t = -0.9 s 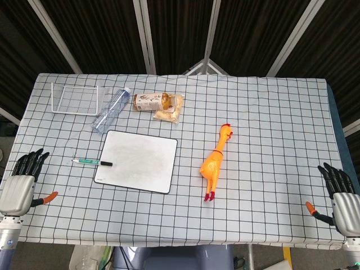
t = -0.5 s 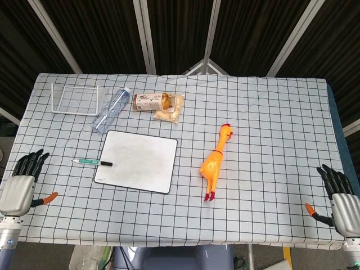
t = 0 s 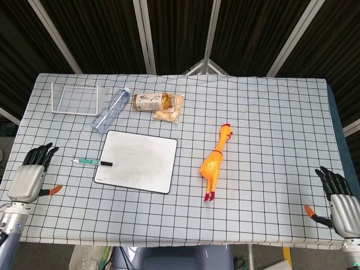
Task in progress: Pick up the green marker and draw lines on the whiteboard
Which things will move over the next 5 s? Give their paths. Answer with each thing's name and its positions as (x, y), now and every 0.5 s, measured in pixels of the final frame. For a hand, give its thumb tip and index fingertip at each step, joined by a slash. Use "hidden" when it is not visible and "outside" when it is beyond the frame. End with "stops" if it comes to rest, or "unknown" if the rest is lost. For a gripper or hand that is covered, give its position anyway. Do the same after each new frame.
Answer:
green marker with black cap: (92, 162) (92, 162) (92, 162) (92, 162) (96, 159) (120, 148) (143, 150) (151, 153) (153, 155) (142, 152) (133, 137)
left robot hand: (62, 186)/(58, 147) (77, 172)/(78, 156) (85, 167)/(86, 157) (90, 165)/(91, 158) (95, 161)/(96, 156) (119, 152)/(118, 146) (142, 154)/(141, 149) (150, 157)/(150, 151) (152, 158)/(151, 153) (141, 155)/(141, 150) (132, 141)/(130, 135)

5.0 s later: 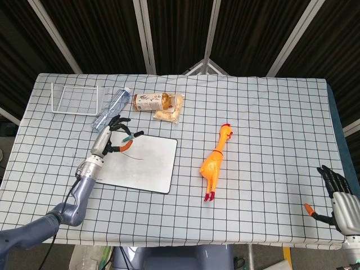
green marker with black cap: (133, 137) (152, 146) (162, 147) (164, 149) (158, 154) (138, 161) (124, 150) (120, 142) (103, 155) (96, 160) (95, 160)
left robot hand: (132, 141)/(130, 135) (150, 149)/(149, 143) (161, 150)/(160, 145) (163, 152)/(162, 147) (156, 157)/(155, 152) (137, 164)/(136, 159) (124, 154)/(123, 148) (118, 146)/(117, 140) (101, 157)/(102, 152) (92, 166)/(94, 150) (82, 171)/(76, 136)

